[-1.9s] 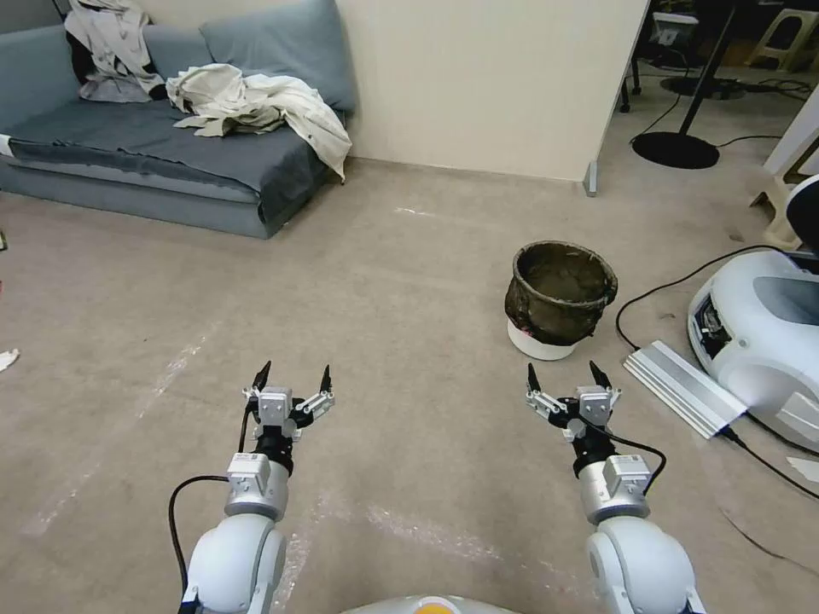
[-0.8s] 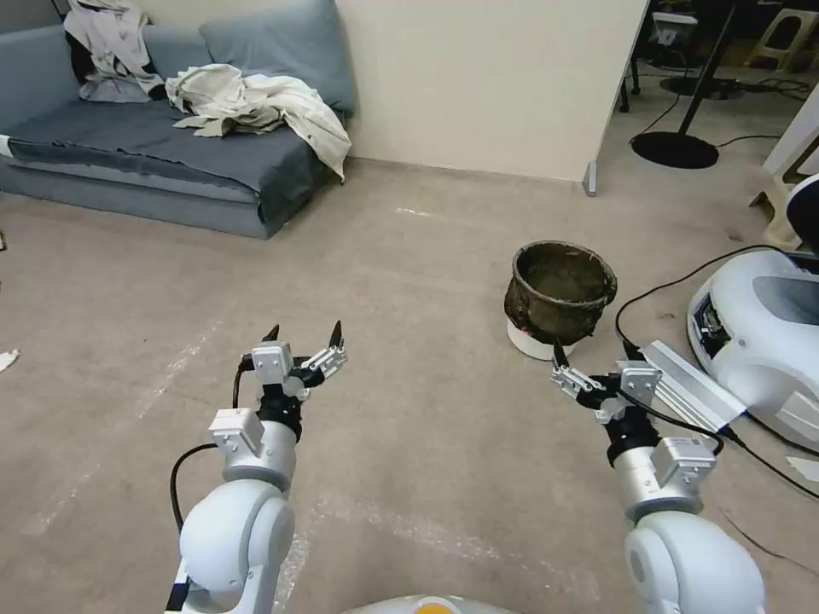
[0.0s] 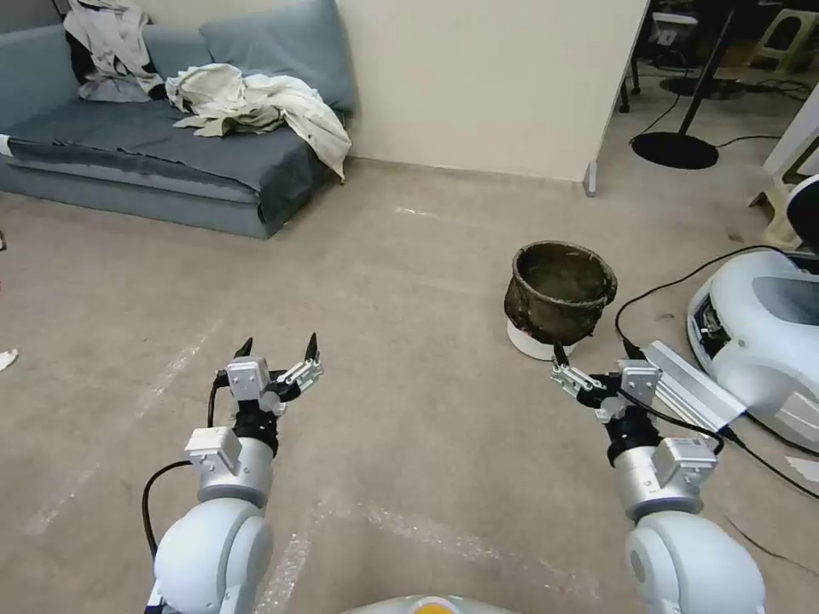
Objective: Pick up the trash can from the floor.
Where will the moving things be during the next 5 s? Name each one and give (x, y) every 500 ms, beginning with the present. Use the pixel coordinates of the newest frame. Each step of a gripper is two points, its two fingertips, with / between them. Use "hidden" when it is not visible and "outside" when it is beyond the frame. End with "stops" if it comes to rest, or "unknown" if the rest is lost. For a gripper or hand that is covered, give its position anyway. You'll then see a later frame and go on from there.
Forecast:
white trash can with black liner: (559, 299) (559, 299) (545, 296) (494, 288) (452, 283) (444, 283) (436, 283) (427, 283) (421, 283) (418, 287) (418, 297)
robot's left gripper: (280, 327)/(341, 321) (253, 339)/(316, 333) (258, 341)/(321, 335) (262, 341)/(325, 336) (268, 340)/(330, 335) (271, 338)/(333, 334) stops

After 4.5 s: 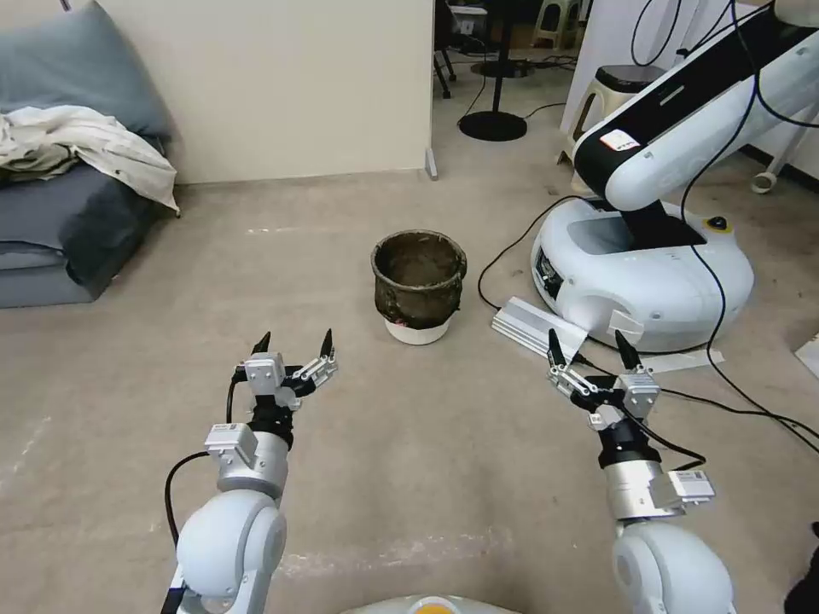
white trash can with black liner: (418, 287) (418, 297) (418, 308) (419, 324) (421, 349) (421, 376) (422, 405) (423, 430) (425, 455) stops

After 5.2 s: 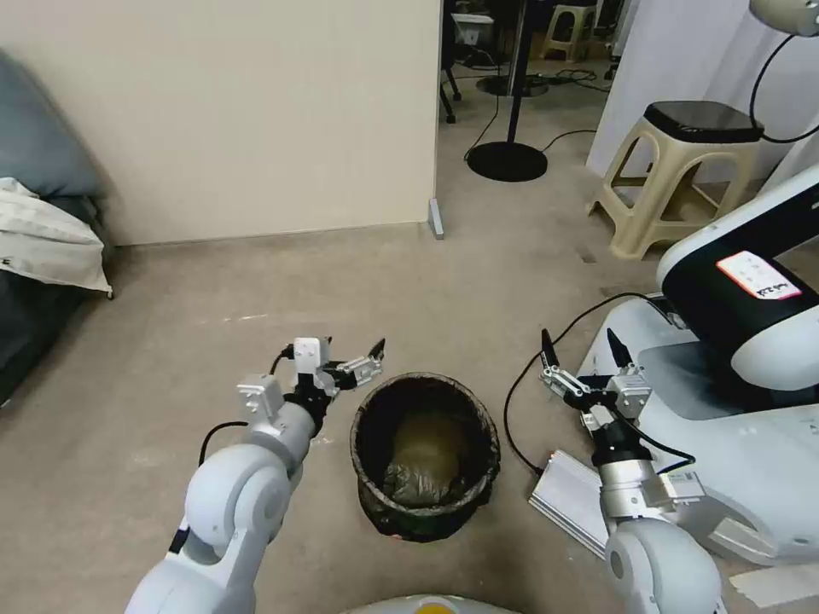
white trash can with black liner: (425, 457) (425, 457) (425, 457) (425, 457) (424, 457) (422, 460) (419, 464) (417, 452) (413, 421) (417, 394) (413, 397)
robot's left gripper: (272, 334)/(333, 330) (293, 328)/(351, 326) (340, 350)/(392, 353) (351, 408)/(399, 426) (346, 411)/(390, 427) (362, 421)/(382, 427) (366, 428)/(369, 429) (359, 414)/(361, 414) (356, 382)/(358, 382) (355, 365)/(356, 365) (352, 359)/(353, 359)

